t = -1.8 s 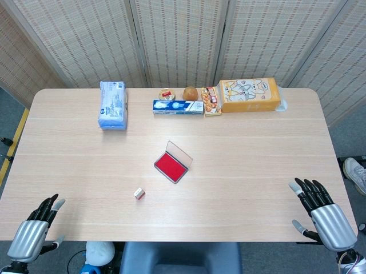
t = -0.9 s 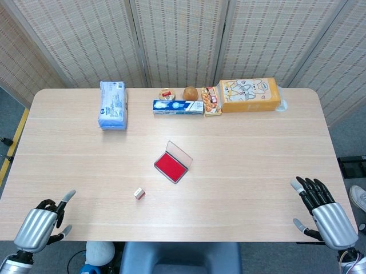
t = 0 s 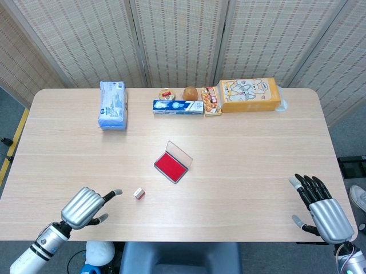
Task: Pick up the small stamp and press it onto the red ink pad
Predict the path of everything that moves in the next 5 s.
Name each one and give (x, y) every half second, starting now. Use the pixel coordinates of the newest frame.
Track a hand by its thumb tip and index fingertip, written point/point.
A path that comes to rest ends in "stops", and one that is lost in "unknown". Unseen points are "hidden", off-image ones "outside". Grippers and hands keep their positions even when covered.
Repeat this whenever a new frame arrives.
left robot hand: (108, 215)/(122, 192) (128, 206)/(146, 183) (132, 204)/(149, 184) (134, 202)/(150, 184) (133, 200)/(148, 185) (133, 199)/(147, 186) (133, 199)/(145, 187) (133, 199)/(144, 187) (132, 201)/(143, 190) (129, 201)/(140, 189) (132, 193)/(142, 181)
right robot hand: (293, 216)/(290, 179) (293, 212)/(290, 174) (295, 211)/(293, 174) (296, 211)/(294, 173) (296, 210)/(295, 172) (297, 210)/(296, 171) (297, 210)/(296, 171) (297, 210)/(296, 171) (297, 209)/(296, 171) (298, 208)/(297, 170) (299, 207)/(299, 168)

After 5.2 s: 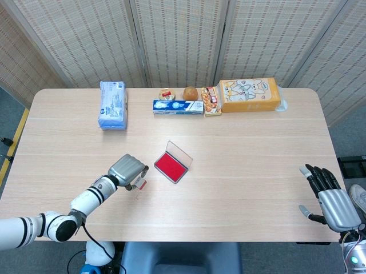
small white and red stamp: (140, 183) (158, 175) (169, 168) (173, 166) (174, 168) (172, 167) (170, 166) (171, 168) (170, 168) (170, 171) (160, 173)
left robot hand: (134, 187)/(144, 175) (154, 179)/(163, 168) (165, 172)/(174, 161) (169, 170)/(178, 159) (169, 171)/(179, 161) (167, 170)/(177, 160) (164, 170)/(174, 160) (166, 171)/(176, 161) (165, 172)/(175, 162) (165, 175)/(175, 164) (154, 178)/(164, 166)
right robot hand: (300, 206)/(300, 167) (307, 203)/(311, 163) (316, 199)/(324, 159) (319, 198)/(328, 159) (320, 199)/(330, 159) (320, 199)/(330, 159) (318, 197)/(327, 158) (317, 198)/(325, 159) (317, 199)/(325, 160) (316, 201)/(324, 161) (314, 204)/(320, 164)

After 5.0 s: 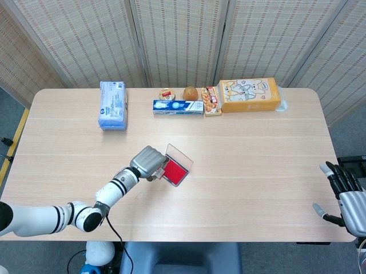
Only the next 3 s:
small white and red stamp: (160, 173) (149, 180) stops
left robot hand: (154, 178)/(164, 166) (144, 185)/(153, 174) (144, 186)/(153, 175) (142, 187)/(151, 175) (146, 188)/(155, 167) (126, 192)/(130, 162) (72, 204)/(66, 169)
right robot hand: (314, 204)/(320, 164) (309, 206)/(313, 166) (308, 205)/(312, 166) (307, 204)/(310, 165) (308, 205)/(312, 165) (309, 204)/(313, 165) (307, 201)/(311, 163)

